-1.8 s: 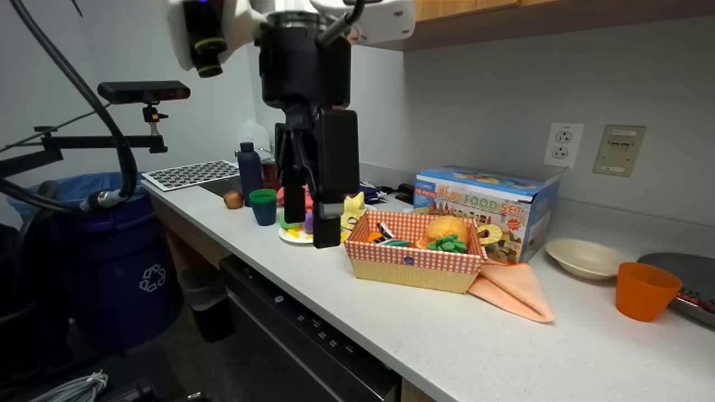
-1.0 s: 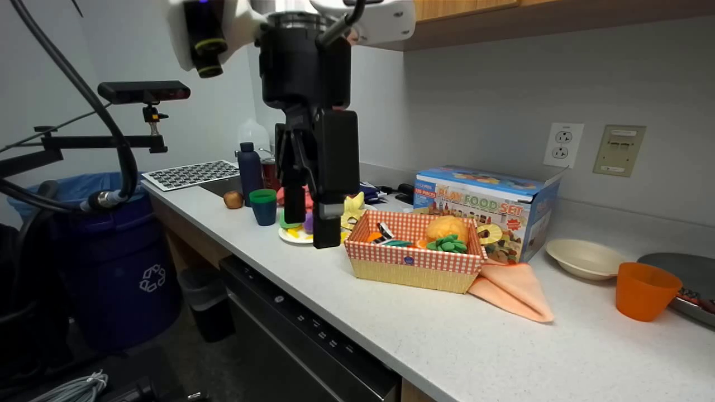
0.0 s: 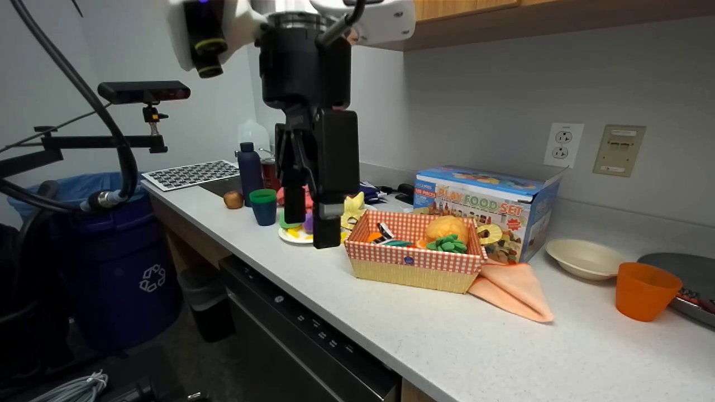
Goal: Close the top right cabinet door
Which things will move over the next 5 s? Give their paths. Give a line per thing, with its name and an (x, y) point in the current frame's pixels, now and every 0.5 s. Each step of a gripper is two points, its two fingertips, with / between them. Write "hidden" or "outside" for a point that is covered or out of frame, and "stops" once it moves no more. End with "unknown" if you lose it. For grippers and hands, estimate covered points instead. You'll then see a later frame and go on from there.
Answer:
black robot gripper: (295, 221)/(326, 246) (300, 210)/(329, 240) (334, 136)/(374, 155) (370, 58)/(422, 65) (392, 11)/(451, 10) (392, 11)/(451, 10) outside outside outside outside outside

